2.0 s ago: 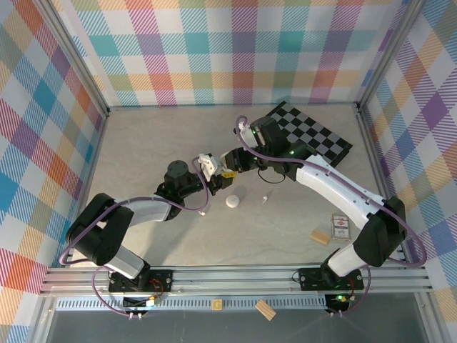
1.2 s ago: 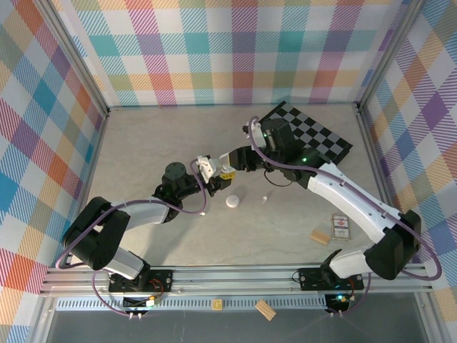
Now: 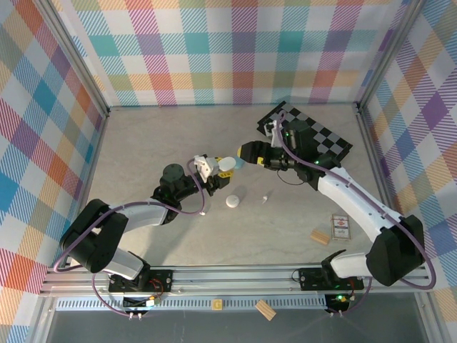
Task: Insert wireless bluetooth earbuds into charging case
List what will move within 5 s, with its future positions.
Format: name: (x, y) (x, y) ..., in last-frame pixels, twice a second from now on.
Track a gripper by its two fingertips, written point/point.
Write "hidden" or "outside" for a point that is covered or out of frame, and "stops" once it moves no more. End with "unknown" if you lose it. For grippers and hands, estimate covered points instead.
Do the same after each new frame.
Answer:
white oval charging case: (227, 164) (222, 157) (221, 156) (226, 156) (245, 161) (262, 168) (265, 168) stops
robot's left gripper: (229, 162)/(234, 170) (227, 155)/(232, 163) (226, 155)/(231, 163) (224, 153)/(234, 168) (220, 166)/(235, 189) (218, 176)/(233, 197) (226, 183)/(249, 196) (225, 192)/(246, 200) (228, 198)/(241, 203) (230, 195)/(240, 199) (238, 185)/(246, 194)
robot's right gripper: (239, 148)/(253, 151) (226, 149)/(231, 155) (223, 151)/(227, 156) (225, 152)/(227, 154) (258, 152)/(262, 155) (264, 159)/(272, 164) (273, 152)/(290, 161) (274, 161)/(291, 169) (272, 162)/(289, 170) (273, 158)/(290, 164) (261, 170)/(273, 171)

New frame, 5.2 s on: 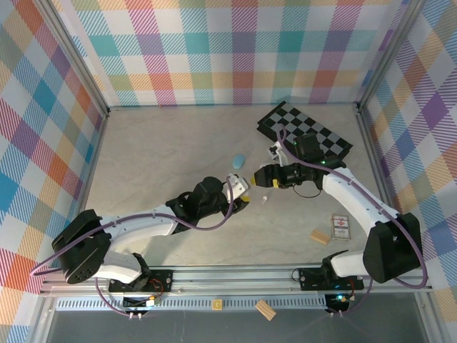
round pinkish-white charging case: hidden hidden (248, 179) (251, 169) (251, 173) (251, 176) (251, 178) (250, 182) (243, 187) (238, 190) (237, 192)
robot's left gripper: (243, 187)/(249, 197) (246, 187)/(251, 197) (240, 179)/(254, 202) (249, 172)/(257, 190) (257, 178)/(259, 190) (258, 180)/(259, 188) (259, 185)/(259, 190) (256, 187)/(257, 192) (248, 190)/(249, 195) (241, 194)/(242, 199) (240, 195)/(241, 200)
robot's right gripper: (253, 178)/(263, 178) (245, 187)/(251, 187) (248, 180)/(251, 180) (255, 163)/(256, 160) (254, 169)/(254, 166) (255, 174)/(255, 171) (255, 177)/(256, 171) (255, 165)/(264, 155) (268, 158)/(283, 159) (267, 181)/(276, 183) (263, 188)/(270, 190)

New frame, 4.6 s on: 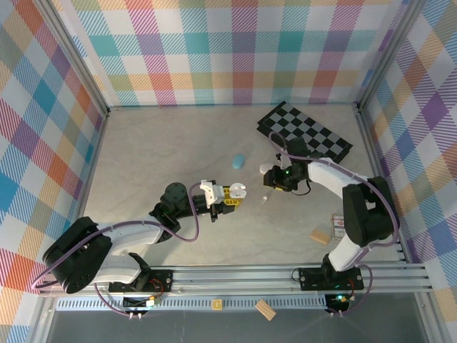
small white earbud: (265, 199) (265, 199) (265, 200) (265, 200) (264, 201) (265, 199) (265, 189) (259, 182) (250, 185) stops
robot's right gripper: (266, 181)/(274, 183) (262, 190)/(269, 192) (262, 192)/(268, 193) (262, 193)/(268, 195) (264, 194)/(268, 195) (266, 196)/(269, 196) (267, 175)/(270, 174) (259, 169)/(262, 167) (250, 176)/(253, 173) (248, 174)/(251, 171) (246, 175)/(249, 172)

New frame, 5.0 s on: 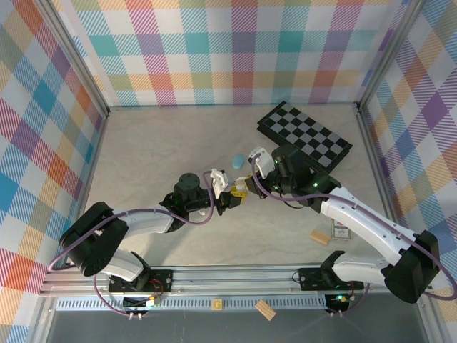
round pinkish-white charging case: (242, 184) (242, 184) (242, 184) (243, 183) (242, 182) (242, 182) (242, 182) (241, 180) (240, 179) (239, 178) (236, 177)
robot's right gripper: (246, 175)/(249, 172) (244, 177)/(247, 175) (244, 180)/(248, 176) (244, 182)/(253, 173) (242, 178)/(250, 172) (242, 175)/(247, 171) (241, 177)/(246, 173) (245, 176)/(252, 172) (245, 177)/(256, 170) (242, 172)/(253, 166) (238, 169)/(254, 162)

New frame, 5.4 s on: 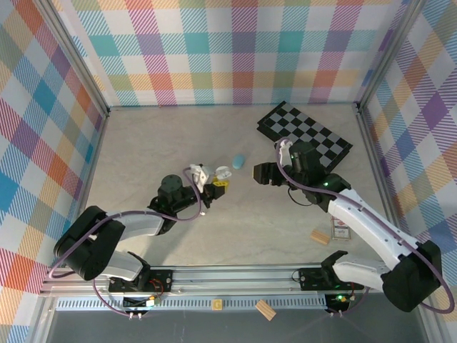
round pinkish-white charging case: (223, 174) (179, 153) (167, 150) stops
small white earbud: (224, 177) (181, 155) (169, 152) stops
small white earbud: (201, 213) (201, 213) hidden hidden (205, 210) hidden hidden (205, 210) hidden (216, 208) (216, 208)
robot's left gripper: (227, 177)/(230, 181) (184, 155)/(188, 157) (168, 150)/(172, 151) stops
robot's right gripper: (256, 165)/(272, 162) (227, 192)/(241, 188) (199, 209)/(209, 200) (202, 209)/(211, 200) (214, 195)/(225, 187) (197, 201)/(209, 195) (201, 205)/(209, 202) (204, 204)/(209, 201) (220, 200)/(225, 197) (224, 193)/(233, 190) (213, 201)/(222, 200)

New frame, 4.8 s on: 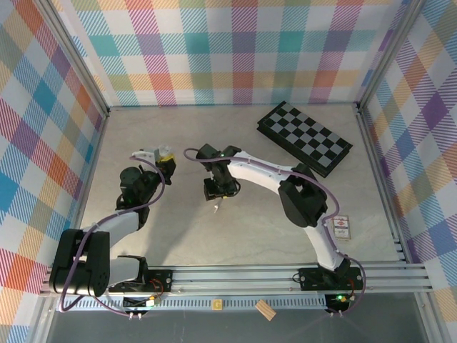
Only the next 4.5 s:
round pinkish-white charging case: (164, 152) (165, 151) (167, 151) (169, 150) (170, 150) (171, 151) (173, 152) (192, 159) (218, 169) (236, 173)
small white earbud: (166, 153) (167, 152) (169, 153) (171, 152) (172, 153) (173, 153) (175, 154) (193, 161) (218, 172) (236, 177)
small white earbud: (216, 208) (217, 208) (224, 208) (248, 209) (251, 208) (252, 208) (252, 207) hidden hidden (239, 171)
robot's left gripper: (169, 153)/(173, 154) (169, 152)/(173, 153) (171, 153)/(175, 154) (174, 153)/(178, 154) (175, 153)/(179, 154) (176, 154)/(179, 155) (177, 155)/(181, 156) (185, 158)/(189, 160) (221, 173)/(223, 177) (239, 180)/(241, 184)
robot's right gripper: (211, 193)/(221, 191) (213, 203)/(220, 202) (216, 202)/(221, 201) (246, 203)/(250, 201) (246, 200)/(254, 198) (247, 203)/(253, 202) (248, 202)/(252, 201) (248, 188)/(252, 188) (247, 162)/(251, 161) (241, 158)/(244, 156)

